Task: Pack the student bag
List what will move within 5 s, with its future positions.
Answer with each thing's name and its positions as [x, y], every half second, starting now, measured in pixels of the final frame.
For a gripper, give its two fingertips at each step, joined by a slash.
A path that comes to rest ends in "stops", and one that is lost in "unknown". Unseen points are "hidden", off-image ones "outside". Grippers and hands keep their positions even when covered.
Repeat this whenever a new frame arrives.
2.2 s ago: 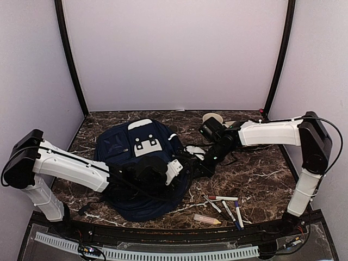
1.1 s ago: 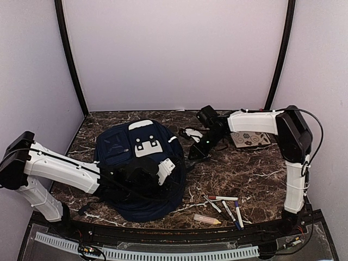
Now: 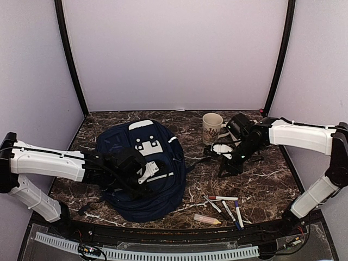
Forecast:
white marker with red cap: [223, 198] [223, 198] [223, 198] [223, 198] [223, 198] [223, 198] [224, 197] [216, 188] [208, 180] [200, 172] hidden
left gripper: [152, 192]/[148, 195] [153, 192]/[149, 196] [153, 193]/[149, 196] [150, 188]/[146, 191] [145, 181]/[142, 184] [141, 175]/[139, 178] [139, 172]/[137, 175] [139, 172]/[137, 175] [138, 172]/[136, 174] [138, 168]/[135, 171] [136, 157]/[134, 159]
right gripper: [219, 176]/[224, 177] [217, 177]/[223, 178] [216, 177]/[221, 178] [218, 182]/[223, 184] [222, 187]/[225, 191] [225, 192]/[227, 197] [227, 195]/[228, 199] [222, 187]/[222, 190] [216, 179]/[216, 182] [201, 176]/[201, 180] [169, 192]/[170, 196]

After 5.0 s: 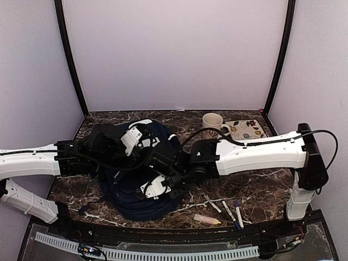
white marker with purple cap: [239, 214] [239, 214] [239, 214] [239, 214] [239, 214] [239, 214] [237, 214] [233, 212] [231, 200] [228, 199] [212, 175]
white marker with blue cap: [231, 215] [231, 215] [231, 215] [231, 215] [231, 215] [231, 215] [228, 217] [224, 219] [221, 218] stops
right gripper: [170, 193]/[171, 196] [154, 180]/[155, 183] [155, 181]/[158, 186] [208, 199]/[211, 205] [237, 209]/[246, 206] [240, 215]/[248, 212] [237, 215]/[244, 214] [234, 210]/[240, 211] [234, 197]/[237, 200] [234, 196]/[236, 199] [220, 174]/[221, 177]

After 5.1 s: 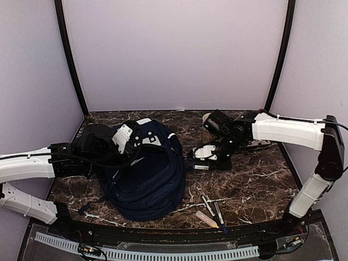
white marker with purple cap: [207, 167] hidden hidden hidden [141, 162] stops
white marker with blue cap: [221, 217] [221, 217] [221, 217] [221, 217] [221, 217] [221, 217] [221, 217] [223, 217] [231, 216] stops
right gripper: [215, 166]/[216, 170] [168, 182]/[170, 185] [148, 170]/[150, 174] [159, 182]/[162, 187] [172, 195]/[177, 199] [200, 204]/[207, 204] [217, 208]/[226, 206] [220, 222]/[228, 219] [226, 221]/[234, 219] [232, 214]/[240, 212] [232, 216]/[239, 215]

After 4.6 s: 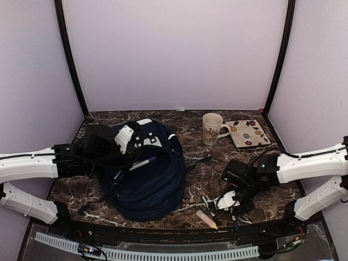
white marker with blue cap: [233, 215] [232, 216] [227, 213] [223, 209] [216, 198] hidden hidden hidden [144, 165] stops
white pen with black cap: [210, 209] [210, 209] [207, 206] [199, 196] [195, 189] stops
right gripper: [233, 213]/[240, 212] [232, 216]/[239, 216] [229, 212]/[234, 215] [229, 205]/[232, 209] [225, 195]/[226, 199] [199, 182]/[199, 185] [173, 179]/[174, 183] [154, 176]/[156, 179] [156, 183]/[159, 188] [173, 202]/[179, 205] [201, 229]/[211, 228]

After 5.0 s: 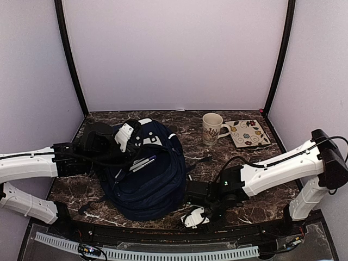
pink highlighter with yellow tip: hidden hidden [213, 208] [212, 209] [214, 206] [213, 200] [210, 192] hidden hidden hidden [137, 171]
left gripper: [134, 152]/[132, 155] [134, 152]/[132, 155] [134, 152]/[132, 155] [134, 152]/[132, 155] [135, 152]/[133, 155] [135, 153]/[133, 156] [135, 152]/[133, 155] [134, 151]/[131, 154] [130, 150]/[128, 153] [129, 150]/[126, 152] [127, 150]/[124, 152]
right gripper: [202, 230]/[212, 228] [208, 226]/[217, 224] [214, 212]/[223, 210] [211, 213]/[219, 210] [213, 209]/[218, 206] [215, 203]/[216, 198] [201, 194]/[202, 189] [170, 187]/[170, 182] [149, 183]/[149, 178] [154, 185]/[153, 180] [183, 195]/[185, 190]

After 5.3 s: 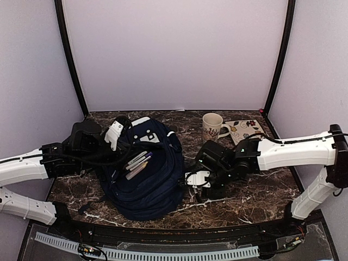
white pen with black cap: [195, 189] [195, 189] [196, 187] [205, 182] [207, 181] [210, 181] [213, 178] [194, 153] hidden hidden hidden
left gripper: [126, 150]/[124, 152] [128, 151]/[126, 154] [130, 152]/[128, 154] [132, 152]/[129, 155] [132, 152]/[130, 155] [132, 152]/[130, 155] [133, 152]/[130, 155] [133, 152]/[130, 155] [132, 152]/[130, 155] stops
right gripper: [207, 199]/[213, 196] [197, 190]/[205, 188] [194, 188]/[200, 187] [204, 182]/[208, 182] [207, 182]/[210, 181] [210, 183]/[212, 180] [214, 180]/[215, 177] [202, 156]/[204, 154] [177, 176]/[178, 173] [158, 193]/[159, 190] [149, 187]/[150, 184]

